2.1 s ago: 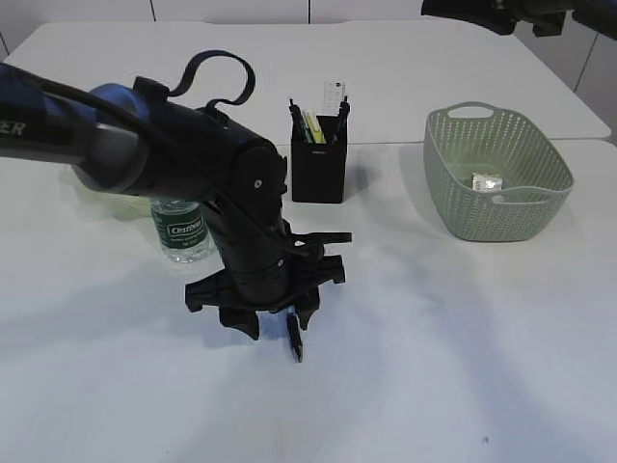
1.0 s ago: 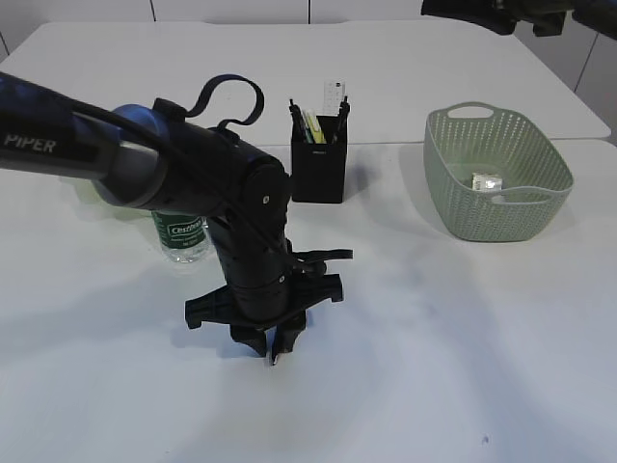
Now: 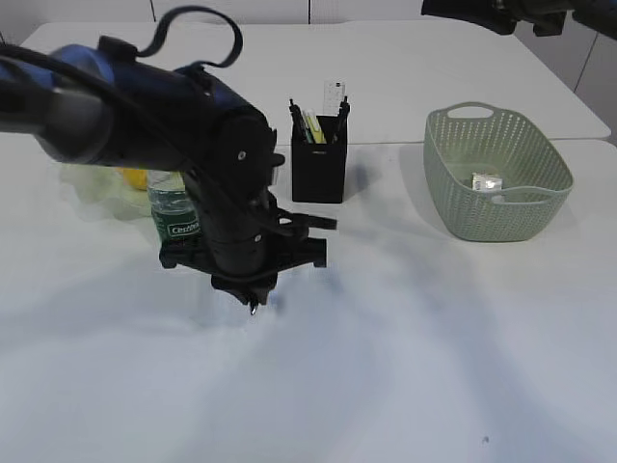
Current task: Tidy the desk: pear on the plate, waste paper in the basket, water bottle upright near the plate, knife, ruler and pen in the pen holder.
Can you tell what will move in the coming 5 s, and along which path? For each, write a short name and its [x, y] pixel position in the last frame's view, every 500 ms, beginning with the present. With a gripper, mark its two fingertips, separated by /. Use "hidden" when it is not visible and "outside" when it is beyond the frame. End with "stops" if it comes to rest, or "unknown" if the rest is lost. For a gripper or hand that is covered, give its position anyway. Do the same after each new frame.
black pen: [264, 258] [274, 182] [301, 117] [326, 85] [347, 76] [369, 77] [374, 75] [379, 73] [380, 74] [384, 71] [387, 71]
robot's left gripper: [257, 301]/[262, 301] [256, 219]/[262, 219] [273, 164]/[279, 164] [309, 140]/[315, 140] [330, 129]/[337, 129] [354, 133]/[361, 133] [364, 125]/[371, 124] [366, 125]/[373, 125] [343, 133]/[378, 132] [319, 119]/[383, 121] [243, 94]/[302, 93]
robot's right gripper: outside outside outside/[393, 5] outside/[394, 8] [363, 2]/[386, 28] [362, 3]/[385, 28] [366, 7]/[382, 24] [371, 10]/[376, 16] [371, 10]/[376, 16] [379, 6]/[384, 12] [394, 6]/[400, 11]

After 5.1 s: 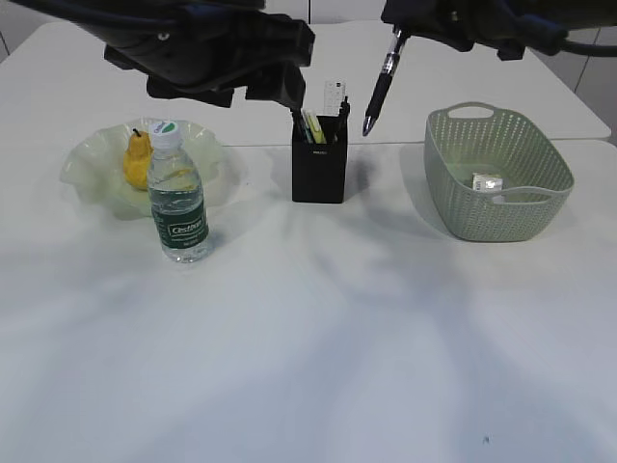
black pen: [388, 70] [351, 72] [337, 75] [339, 95] [342, 105] [340, 114] [333, 124] [333, 152] stops
robot's left gripper: [234, 94]/[292, 93] [161, 78]/[215, 75] [69, 116]/[124, 116] outside/[13, 170] outside/[7, 172] outside/[9, 169] outside/[9, 169] outside/[9, 169] outside/[9, 169] outside outside
robot's right gripper: [389, 11]/[394, 16] [357, 21]/[362, 26] [343, 35]/[348, 38] [346, 61]/[350, 64] [355, 58]/[359, 61] [352, 73]/[356, 76] [334, 79]/[339, 82] [323, 79]/[335, 86] [310, 45]/[322, 54] outside/[345, 7] outside

